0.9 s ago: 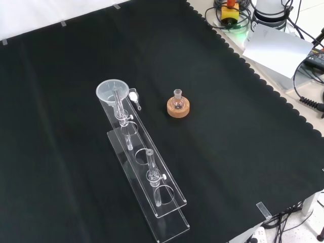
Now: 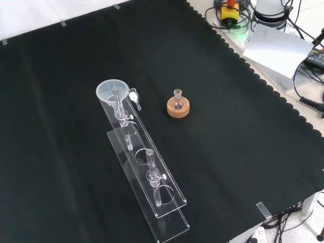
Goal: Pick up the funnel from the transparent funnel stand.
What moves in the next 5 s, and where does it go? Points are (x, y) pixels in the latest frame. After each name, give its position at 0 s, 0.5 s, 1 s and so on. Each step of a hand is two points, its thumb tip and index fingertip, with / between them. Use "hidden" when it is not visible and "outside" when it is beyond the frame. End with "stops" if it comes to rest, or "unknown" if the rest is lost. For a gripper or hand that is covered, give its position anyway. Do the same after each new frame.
white five-fingered robot hand: outside outside (138, 10)/(100, 4) (131, 25)/(92, 20) (120, 51)/(79, 47) (121, 71)/(78, 71) (130, 80)/(84, 84) (132, 85)/(87, 91) (127, 90)/(86, 95) (128, 90)/(86, 95) (131, 88)/(87, 92)

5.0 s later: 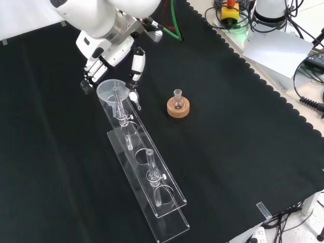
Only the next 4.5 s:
translucent plastic funnel: (112, 93) (113, 93) (113, 93) (113, 93) (113, 93) (116, 92) (118, 82) (122, 61) (135, 43) (151, 34)
white five-fingered robot hand: (131, 88)/(87, 92) (138, 87)/(92, 93) (135, 93)/(91, 97) (134, 96)/(89, 99) (134, 98)/(89, 102) (136, 98)/(93, 100) (140, 87)/(92, 90) (145, 69)/(93, 67) (159, 53)/(106, 48) (175, 45)/(125, 41)

